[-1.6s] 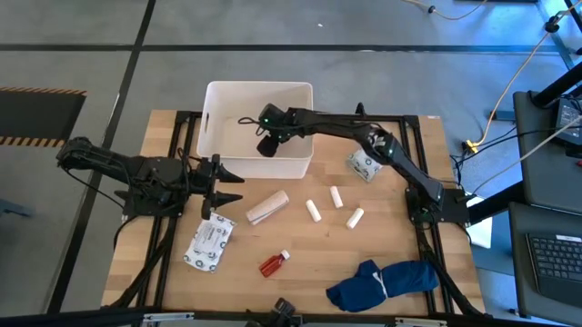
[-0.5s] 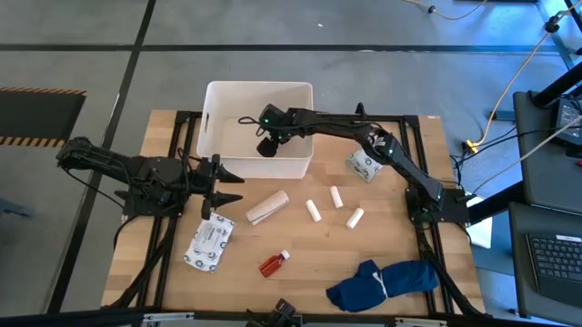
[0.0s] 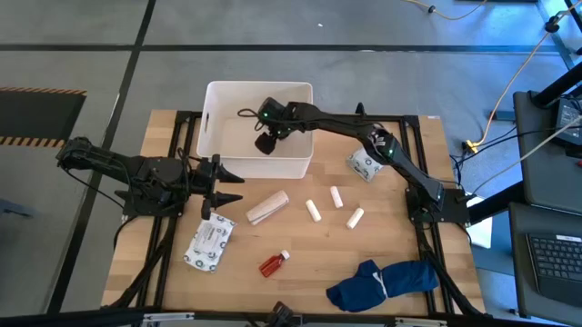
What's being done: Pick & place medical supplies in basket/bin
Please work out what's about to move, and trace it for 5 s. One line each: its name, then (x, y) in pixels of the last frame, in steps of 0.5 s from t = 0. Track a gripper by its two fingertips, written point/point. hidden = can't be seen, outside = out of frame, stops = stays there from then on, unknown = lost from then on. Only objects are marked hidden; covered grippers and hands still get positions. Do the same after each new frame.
robot's right gripper: (264, 140)/(272, 132) (258, 141)/(265, 132) (263, 145)/(272, 137) (272, 147)/(280, 140) stops

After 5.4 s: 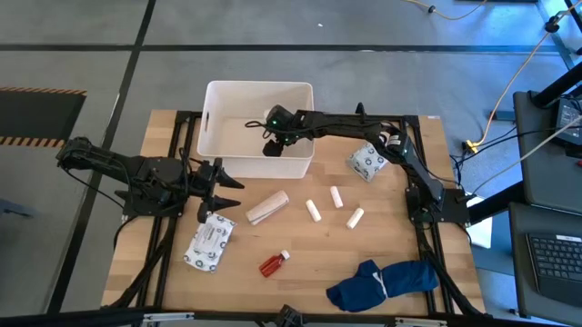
robot's left gripper: (245, 188)/(241, 203) (245, 188)/(241, 203) (245, 188)/(241, 203) (244, 193)/(239, 209) (245, 212)/(239, 227) (253, 240)/(250, 254) (250, 246)/(246, 261) (250, 247)/(246, 261) (253, 243)/(249, 257) stops
robot's right gripper: (270, 148)/(277, 139) (267, 150)/(279, 138) (258, 136)/(271, 122) (262, 160)/(269, 140) (280, 238)/(285, 212) (313, 273)/(315, 246) (311, 281)/(310, 254) (296, 262)/(295, 237) (287, 255)/(287, 232) (286, 247)/(289, 225) (289, 259)/(286, 242)

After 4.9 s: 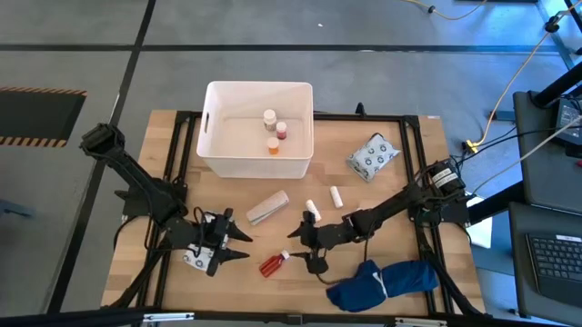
red bottle with white cap: (274, 263) (274, 263) (274, 263) (273, 263) (273, 263) (275, 259) (284, 235) (279, 156) (280, 131) (282, 135) (283, 139)
robot's left gripper: (253, 242)/(250, 256) (253, 242)/(250, 256) (253, 242)/(250, 256) (253, 242)/(250, 256) (253, 242)/(250, 256) (253, 242)/(250, 256) (249, 254)/(243, 268) (248, 247)/(244, 261) (247, 238)/(244, 251) (249, 229)/(247, 243) (261, 212)/(261, 226)
robot's right gripper: (289, 255)/(288, 238) (289, 262)/(284, 246) (284, 268)/(277, 253) (286, 267)/(280, 252) (285, 264)/(281, 250) (284, 260)/(282, 252) (295, 240)/(295, 233) (287, 162)/(291, 155) (287, 134)/(291, 129) (293, 145)/(297, 139) (295, 146)/(298, 140)

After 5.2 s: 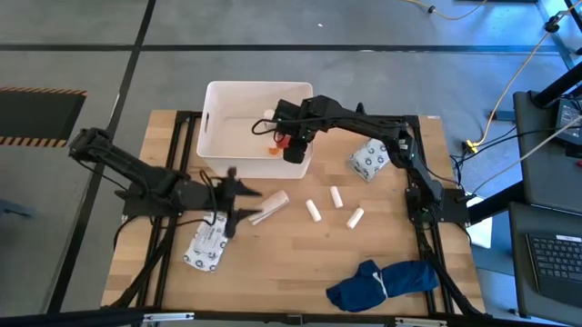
red bottle with white cap: (284, 139) (284, 131) (265, 133) (257, 131) (256, 135) (256, 137) (260, 142) (260, 146) (260, 148) (260, 148) (262, 143)
robot's left gripper: (263, 194)/(264, 209) (255, 146)/(259, 162) (257, 130)/(260, 145) (250, 122)/(255, 137) (252, 125)/(255, 136) (255, 131)/(257, 139) (259, 138)/(261, 146) (261, 145)/(263, 153) (265, 146)/(266, 154) (264, 144)/(266, 154) (253, 141)/(257, 157)
robot's right gripper: (295, 145)/(298, 139) (293, 140)/(298, 134) (273, 138)/(278, 133) (265, 138)/(269, 133) (263, 141)/(266, 136) (265, 144)/(267, 137) (269, 150)/(270, 131) (267, 151)/(267, 129) (266, 158)/(266, 142) (265, 153)/(265, 144) (266, 149)/(267, 140)

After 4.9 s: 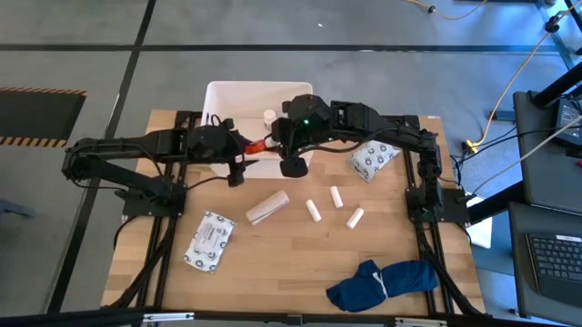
red bottle with white cap: (261, 145) (267, 135) (274, 125) (274, 140) (272, 149) (275, 144) (276, 146) hidden hidden hidden (281, 157)
robot's left gripper: (255, 144)/(258, 160) (239, 125)/(245, 138) (239, 130)/(243, 144) stops
robot's right gripper: (266, 149)/(266, 141) (277, 121)/(280, 115) (279, 127)/(281, 121) (277, 140)/(278, 135) (275, 149)/(277, 143) (276, 144)/(278, 138) (278, 148)/(280, 143) (282, 154)/(284, 149) (282, 156)/(286, 148) (282, 157)/(288, 144) (284, 151)/(292, 137)

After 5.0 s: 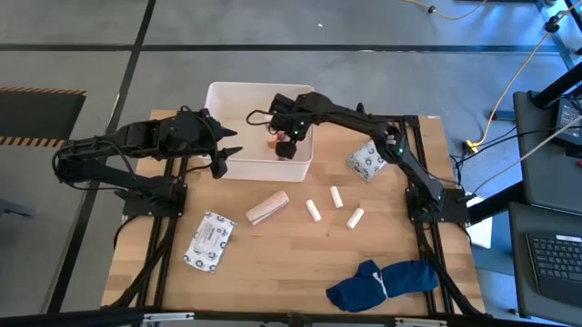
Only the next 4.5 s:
small white gauze roll: (336, 197) (336, 197) (336, 197) (336, 197) (336, 197) hidden (306, 210) (280, 111) (260, 109) hidden
robot's right gripper: (284, 151)/(292, 137) (275, 130)/(284, 114) (316, 146)/(328, 133) (339, 182)/(349, 173) (333, 195)/(343, 187) (337, 204)/(342, 200) (324, 223)/(325, 221) (280, 123)/(281, 120) (259, 107)/(260, 105) (264, 134)/(264, 132)

